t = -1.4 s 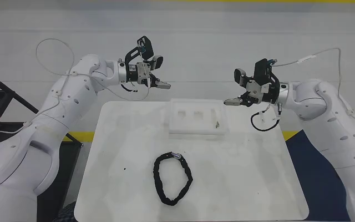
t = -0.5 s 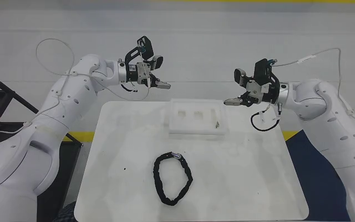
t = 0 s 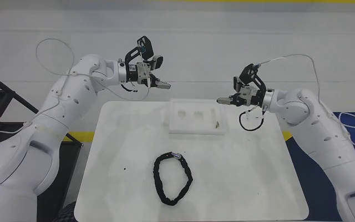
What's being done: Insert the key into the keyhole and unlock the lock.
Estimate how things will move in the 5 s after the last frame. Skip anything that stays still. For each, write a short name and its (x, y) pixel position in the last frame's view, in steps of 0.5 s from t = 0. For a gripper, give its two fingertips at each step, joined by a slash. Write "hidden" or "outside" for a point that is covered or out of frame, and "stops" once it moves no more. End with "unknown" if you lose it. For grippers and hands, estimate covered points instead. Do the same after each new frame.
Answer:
robot's right gripper: (217, 103)/(230, 82) (211, 113)/(231, 103) (206, 124)/(226, 117) (202, 124)/(223, 119) (202, 128)/(223, 122) (203, 128)/(224, 122) (202, 128)/(223, 121) (207, 126)/(218, 123) (211, 126)/(218, 124) (215, 126)/(217, 125) (216, 124)/(216, 124)

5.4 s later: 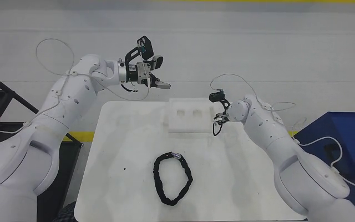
small metal key: (215, 118) (211, 118) (208, 119) (212, 117) (217, 114) (230, 110) (244, 105) stops
robot's left gripper: (162, 60)/(170, 88) (162, 60)/(170, 88) (162, 60)/(170, 88) (162, 60)/(170, 88) (162, 60)/(170, 88) (162, 60)/(170, 88) (162, 60)/(170, 88) (162, 60)/(170, 88) (166, 69)/(173, 97) (172, 90)/(177, 119) (178, 111)/(176, 141)
robot's right gripper: (215, 121)/(215, 121) (211, 116)/(211, 116) (206, 118)/(206, 117) (206, 118)/(206, 118) (212, 114)/(212, 114) (236, 108)/(236, 108) (247, 105)/(247, 105) stops

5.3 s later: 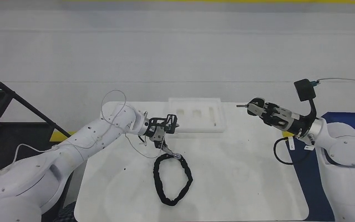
small metal key: (244, 105) (244, 105) (244, 105) (244, 105) (244, 105) (244, 105) (244, 105) (244, 105) (240, 112) (230, 127) (225, 132)
black chain lock: (172, 178) (172, 178) (172, 178) (172, 178) (172, 178) (172, 178) (173, 178) (175, 176) (180, 167) (188, 151) (191, 142)
robot's left gripper: (177, 125)/(171, 155) (175, 128)/(168, 157) (176, 128)/(170, 158) (174, 138)/(170, 168) (175, 142)/(172, 171) (176, 143)/(173, 167) (177, 154)/(177, 158) (181, 152)/(180, 153) (195, 149)/(195, 150) (196, 140)/(195, 141) (193, 133)/(193, 135)
robot's right gripper: (247, 105)/(247, 105) (247, 105)/(247, 105) (247, 105)/(247, 105) (247, 105)/(247, 105) (247, 105)/(247, 105) (247, 105)/(247, 105) (247, 105)/(247, 105) (247, 105)/(247, 105) (242, 110)/(242, 109) (231, 129)/(231, 129) (226, 129)/(226, 129)

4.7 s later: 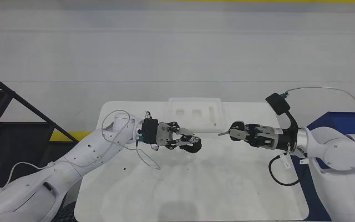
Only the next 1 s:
robot's left gripper: (194, 138)/(194, 140) (193, 133)/(193, 135) (198, 128)/(198, 129)
robot's right gripper: (228, 132)/(228, 132) (226, 129)/(226, 129) (224, 125)/(224, 125)

